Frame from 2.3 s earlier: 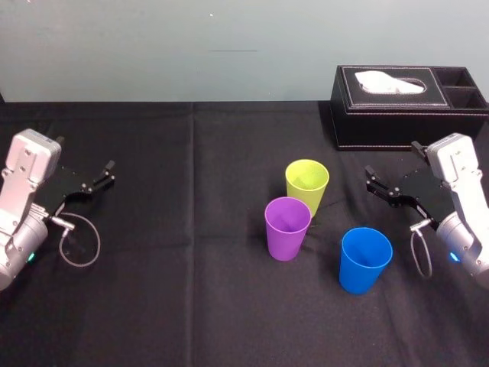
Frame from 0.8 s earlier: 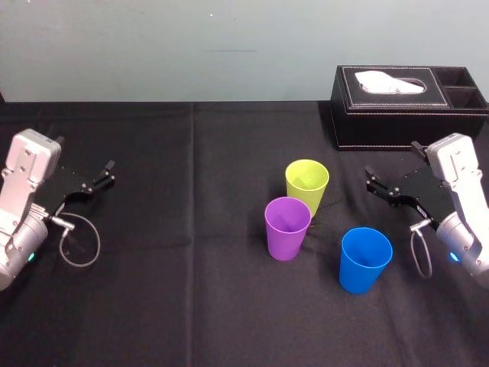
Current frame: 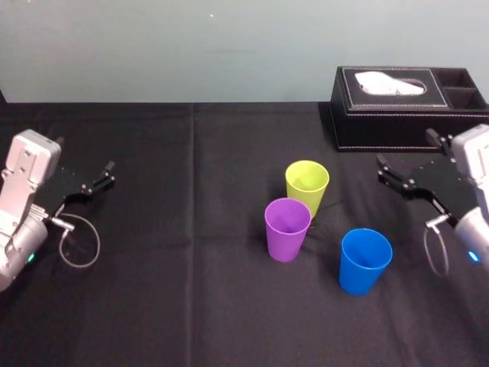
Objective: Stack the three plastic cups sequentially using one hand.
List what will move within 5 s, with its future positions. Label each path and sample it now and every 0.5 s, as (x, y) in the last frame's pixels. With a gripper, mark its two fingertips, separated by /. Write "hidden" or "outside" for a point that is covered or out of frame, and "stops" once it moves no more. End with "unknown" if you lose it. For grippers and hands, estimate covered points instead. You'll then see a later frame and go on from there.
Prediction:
blue plastic cup: (364, 259) (362, 259) (361, 258) (361, 258) (361, 258) (363, 259) (364, 259) (364, 259) (365, 258) (371, 243) (368, 199)
robot's right gripper: (379, 155)/(425, 132) (397, 206)/(442, 181) (401, 252)/(444, 225) (385, 272)/(426, 243) (375, 280)/(414, 249) (359, 276)/(397, 247) (342, 267)/(379, 240) (334, 262)/(372, 236) (338, 260)/(369, 238) (342, 254)/(369, 235) (347, 198)/(374, 180)

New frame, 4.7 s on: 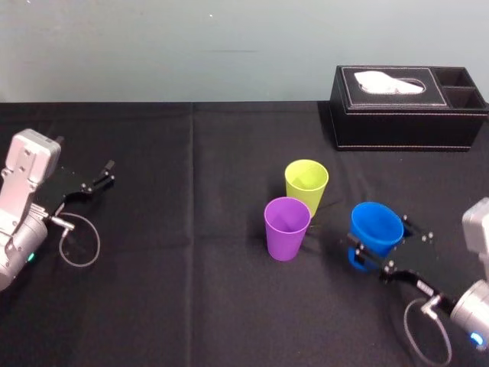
blue plastic cup: (374, 234) (364, 176) (341, 151) (323, 138) (314, 136) (309, 143) (308, 152) (306, 160) (305, 165) (305, 173) (306, 181)
robot's right gripper: (349, 237)/(376, 218) (341, 179)/(367, 161) (317, 150)/(343, 132) (300, 138)/(323, 121) (291, 137)/(313, 118) (288, 145)/(309, 126) (288, 152)/(310, 134) (283, 162)/(304, 144) (284, 166)/(305, 148) (284, 170)/(306, 152) (281, 173)/(311, 148)

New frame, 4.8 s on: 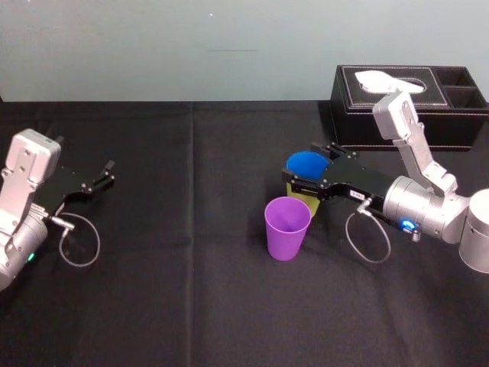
robot's right gripper: (283, 172)/(308, 150) (281, 173)/(311, 148) (295, 167)/(327, 140) (317, 216)/(349, 187) (309, 253)/(342, 222) (286, 259)/(319, 228) (271, 248)/(304, 217) (267, 235)/(299, 205) (259, 228)/(292, 200) (259, 227)/(290, 201) (263, 224)/(287, 203)

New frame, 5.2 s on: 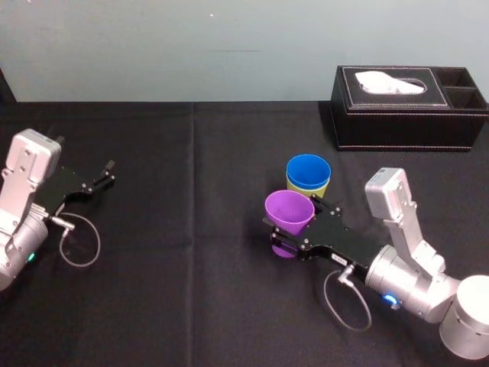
purple plastic cup: (289, 222) (300, 185) (311, 147) (312, 142) (310, 147) (308, 154) (307, 160) (305, 165) (306, 167) (304, 174) (304, 176)
robot's right gripper: (263, 220)/(287, 198) (271, 177)/(296, 153) (285, 140)/(311, 118) (286, 136)/(311, 115) (287, 144)/(311, 124) (283, 151)/(307, 131) (284, 152)/(308, 133) (281, 161)/(304, 142) (283, 164)/(306, 145) (280, 167)/(310, 142) (283, 158)/(316, 132)

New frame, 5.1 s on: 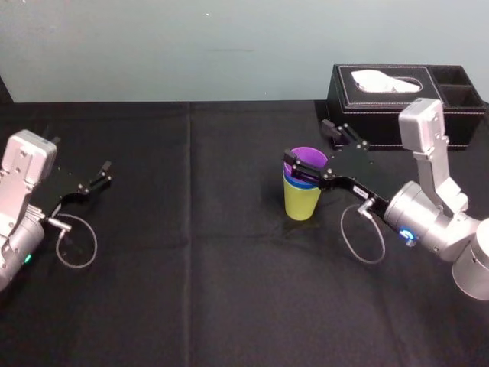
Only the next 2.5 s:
robot's right gripper: (286, 153)/(321, 127) (338, 134)/(384, 118) (350, 159)/(395, 149) stops

